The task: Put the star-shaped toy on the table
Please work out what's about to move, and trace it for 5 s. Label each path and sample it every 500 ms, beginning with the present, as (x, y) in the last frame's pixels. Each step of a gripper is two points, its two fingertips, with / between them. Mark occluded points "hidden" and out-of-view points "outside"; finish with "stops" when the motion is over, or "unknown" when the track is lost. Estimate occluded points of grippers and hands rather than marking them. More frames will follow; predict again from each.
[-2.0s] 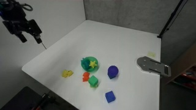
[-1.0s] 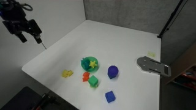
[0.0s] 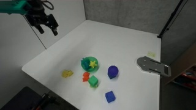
gripper: (56, 36)/(43, 34) (74, 39)/(63, 37) (84, 47)/(74, 44) (89, 55)/(81, 50) (90, 55)/(81, 51) (93, 60)/(85, 56) (95, 62)/(87, 58) (96, 64)/(89, 60) (96, 64)/(89, 61) (94, 64)/(89, 62) (93, 61)/(90, 60)

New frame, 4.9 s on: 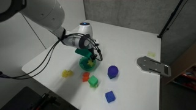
yellow star-shaped toy: (91, 63) (90, 58) (92, 55) (91, 57) (84, 63) (82, 68) (81, 71) stops
green bowl: (88, 63) (88, 60) (96, 60) (100, 60) stops
teal animal toy: (86, 65) (88, 63) (95, 61) (99, 60) stops
gripper: (93, 62)/(90, 61) (92, 57)/(90, 56) (94, 53)/(92, 52) (94, 56)/(91, 55) (86, 61)/(84, 60) (87, 63)/(80, 59) (88, 58)/(79, 54) (90, 54)/(81, 50) (90, 47)/(80, 43) (86, 40)/(75, 36) (82, 36)/(70, 32)

